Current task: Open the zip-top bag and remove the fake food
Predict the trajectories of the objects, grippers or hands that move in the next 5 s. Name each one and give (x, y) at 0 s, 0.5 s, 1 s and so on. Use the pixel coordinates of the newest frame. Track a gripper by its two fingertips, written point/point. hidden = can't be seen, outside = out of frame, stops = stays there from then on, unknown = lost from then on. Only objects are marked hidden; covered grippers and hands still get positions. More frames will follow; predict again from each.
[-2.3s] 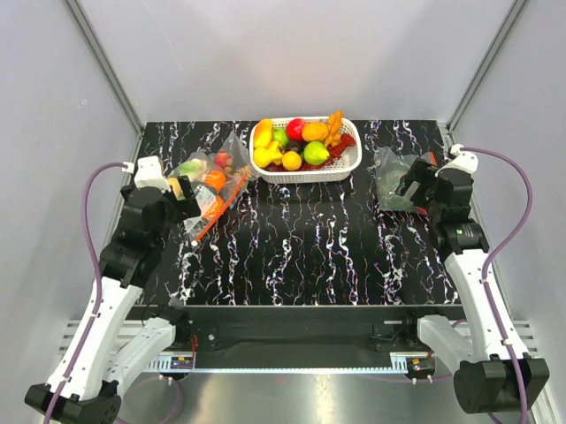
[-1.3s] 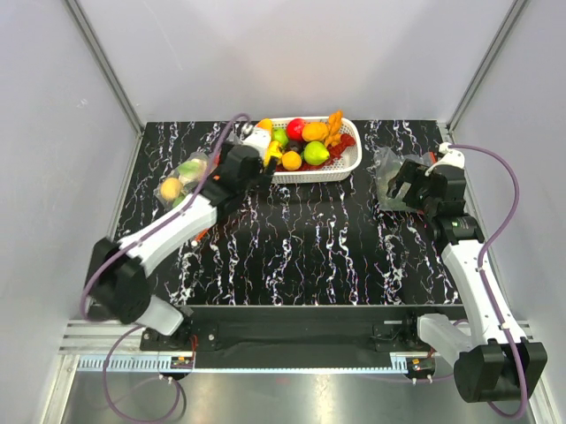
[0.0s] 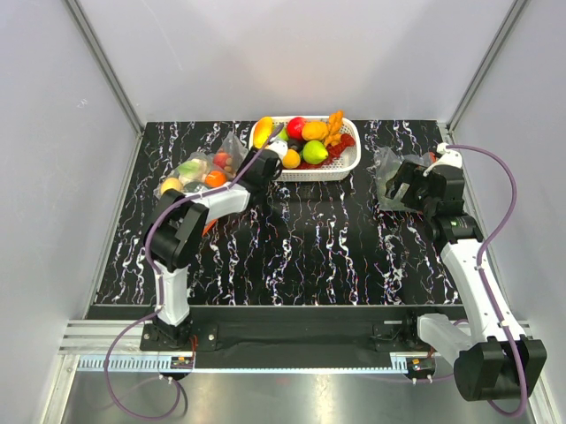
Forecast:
clear zip-top bag with blue seal: (234, 160) (239, 167) (248, 183) (274, 224) (291, 228) (279, 228) (277, 228) (275, 226) (280, 221) (294, 223) (303, 250)
bunch of small tan fake fruit: (238, 170) (246, 176) (254, 190) (264, 228) (288, 240) (276, 239) (271, 238) (270, 237) (277, 231) (297, 233) (310, 263)
red fake fruit: (223, 160) hidden hidden (285, 224) hidden (281, 219) (281, 218) (280, 216) (283, 210) (292, 211) (298, 236)
robot's left gripper: (245, 166)/(258, 172) (248, 168)/(248, 168) (254, 170)/(254, 170) (265, 203)/(265, 203) (273, 230)/(273, 230) (232, 227)/(258, 231) (231, 222)/(260, 225) (232, 220)/(261, 224) (229, 217)/(260, 221) (229, 211)/(260, 218) (267, 214)/(288, 238)
robot's right gripper: (389, 183)/(417, 191) (389, 184)/(417, 192) (380, 187)/(407, 193) (343, 200)/(368, 197) (339, 221)/(362, 220) (330, 223)/(352, 224) (309, 216)/(321, 218) (292, 220)/(299, 222) (293, 214)/(293, 214) (299, 204)/(299, 204) (310, 233)/(310, 233)

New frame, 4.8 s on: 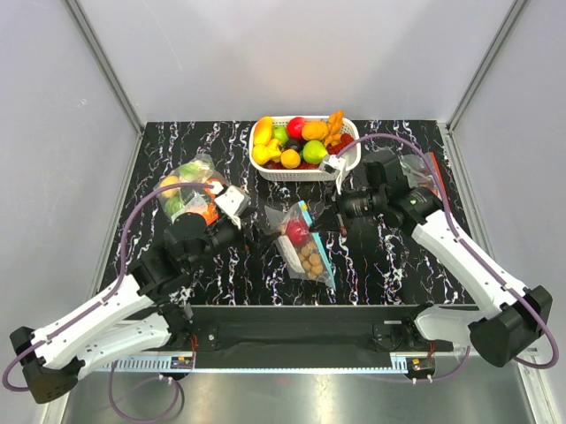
clear zip-top bag with blue seal: (302, 245) (307, 260) (310, 268) stops
bunch of small tan fake fruit: (309, 259) (312, 271) (314, 279) (314, 284) (310, 284) (309, 284) (310, 284) stops
red fake fruit: (297, 232) (299, 245) (299, 254) (301, 264) stops
robot's left gripper: (257, 210)/(281, 231) (288, 226)/(300, 255) (306, 244)/(309, 256) (307, 254)/(307, 254) (306, 257)/(306, 257) (306, 257)/(306, 257) (305, 257)/(305, 257) (304, 248)/(308, 266) (310, 245)/(313, 257) (311, 255)/(311, 255) (309, 255)/(309, 255)
robot's right gripper: (309, 228)/(309, 228) (312, 245)/(312, 245) (311, 252)/(311, 252) (310, 246)/(312, 237) (301, 234)/(304, 222) (300, 241)/(301, 229) (301, 240)/(301, 239) (303, 242)/(303, 242) stops

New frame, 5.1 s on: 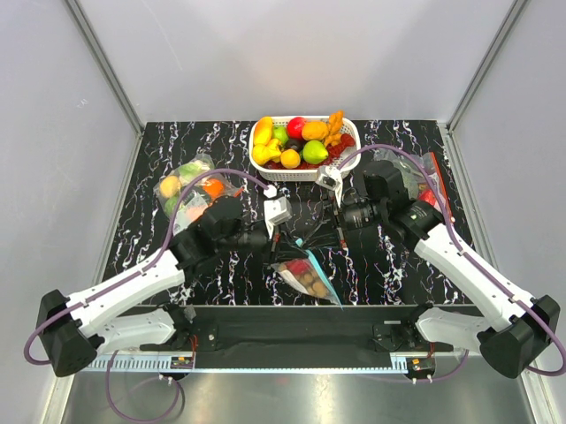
clear zip-top bag with blue seal: (307, 271) (300, 263) (296, 254) (286, 256) (283, 256) (287, 267) (292, 276) (292, 276) (291, 276) (290, 276) (292, 266)
bunch of small tan fake fruit: (310, 280) (305, 273) (303, 265) (296, 267) (293, 268) (295, 280) (298, 290) (298, 290) (297, 290) (297, 289) (299, 278)
red fake fruit: (297, 264) (290, 255) (284, 245) (278, 244) (275, 246) (278, 258) (282, 267) (282, 267) (281, 266) (280, 266) (283, 255)
robot's left gripper: (308, 254)/(308, 254) (299, 243)/(299, 243) (287, 224)/(287, 224) (277, 221)/(277, 221) (270, 220)/(270, 220) (285, 242)/(285, 242) (288, 250)/(288, 250) (289, 248)/(289, 248) (289, 248)/(289, 248) (289, 248)/(289, 248) (278, 229)/(287, 239)
robot's right gripper: (302, 244)/(302, 244) (302, 244)/(302, 244) (306, 245)/(306, 245) (310, 246)/(310, 246) (317, 255)/(317, 255) (315, 253)/(326, 247) (309, 252)/(319, 246) (306, 267)/(315, 261) (300, 271)/(308, 264) (303, 270)/(304, 269) (301, 263)/(301, 263)

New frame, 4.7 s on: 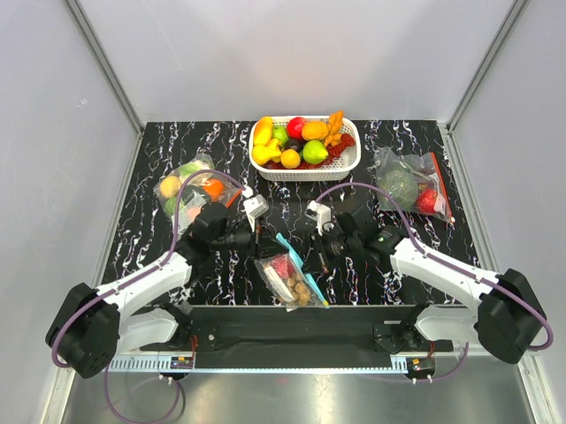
clear zip-top bag with blue seal: (290, 276) (293, 257) (293, 249) (295, 249) (296, 244) (285, 239) (291, 241) (291, 241) (289, 242) (289, 246) (287, 246)
bunch of small tan fake fruit: (297, 289) (301, 269) (301, 261) (302, 260) (299, 254) (281, 257) (288, 258) (288, 258) (287, 261) (283, 264) (282, 260)
red fake fruit: (280, 266) (286, 246) (283, 235) (287, 233) (293, 230) (276, 228) (286, 229) (288, 227) (285, 230) hidden (285, 231)
robot's left gripper: (288, 247)/(289, 249) (263, 213)/(277, 222) (268, 241)/(283, 244) (281, 243)/(296, 246) (287, 252)/(288, 252) (267, 230)/(267, 230) (280, 245)/(280, 245) stops
robot's right gripper: (302, 270)/(302, 270) (298, 249)/(298, 249) (298, 239)/(298, 239) (297, 239)/(297, 239) (299, 236)/(299, 236) (307, 235)/(307, 235) (311, 243)/(318, 241) (298, 233)/(310, 226) (286, 248)/(300, 242) (281, 255)/(295, 248) (287, 250)/(287, 250)

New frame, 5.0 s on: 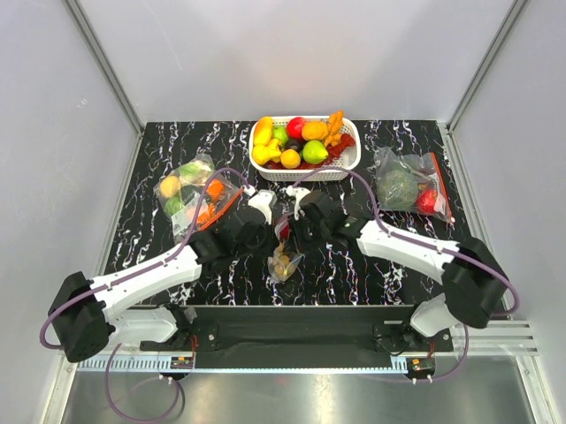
clear zip-top bag with blue seal: (287, 246) (289, 240) (294, 240) (297, 237) (296, 235) (296, 235) (291, 233) (287, 232) (287, 235) (285, 237) (277, 235)
bunch of small tan fake fruit: (282, 260) (289, 251) (290, 243) (289, 232) (283, 224) (281, 223) (279, 225) (272, 221) (272, 208) (281, 192) (306, 151)
red fake fruit: (285, 231) (293, 223) (298, 222) (302, 222) (307, 227) (312, 236) (306, 244) (301, 245) (299, 243) (295, 241) (287, 239)
robot's left gripper: (278, 242)/(278, 242) (274, 242)/(274, 242) (270, 247)/(271, 247) (280, 250)/(280, 250) (275, 248)/(275, 248) (266, 239)/(266, 239) (273, 238)/(273, 238) (266, 234)/(266, 234) (262, 235)/(262, 235) (264, 239)/(264, 239) (260, 237)/(260, 237)
robot's right gripper: (288, 248)/(288, 248) (297, 235)/(297, 235) (301, 230)/(301, 230) (297, 212)/(297, 212) (294, 209)/(294, 209) (301, 213)/(301, 213) (292, 216)/(292, 216) (275, 215)/(275, 215) (289, 200)/(289, 200) (291, 185)/(291, 185) (320, 139)/(320, 139)

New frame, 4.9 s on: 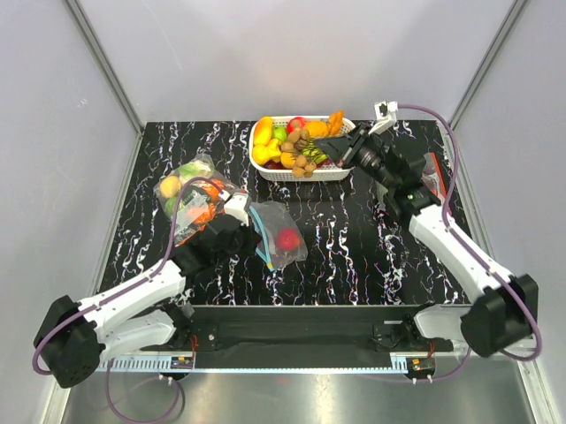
bunch of small tan fake fruit: (303, 153) (329, 138) (338, 148) (336, 151) (336, 153) (337, 152) (339, 150) stops
robot's left gripper: (260, 237)/(260, 237) (259, 237)/(259, 237) (258, 237)/(258, 237) (257, 238)/(257, 238) (257, 239)/(257, 239) (256, 238)/(256, 238) (257, 237)/(257, 237) (259, 236)/(259, 236) (261, 235)/(261, 235) (255, 240)/(255, 240) (228, 239)/(248, 240)
robot's right gripper: (317, 141)/(317, 141) (341, 129)/(341, 129) (345, 138)/(345, 138) (338, 150)/(338, 150) (330, 150)/(342, 153) (339, 142)/(358, 144) (300, 201)/(318, 196) (269, 234)/(285, 227) (261, 238)/(274, 233) (276, 235)/(276, 235) (276, 234)/(276, 234)

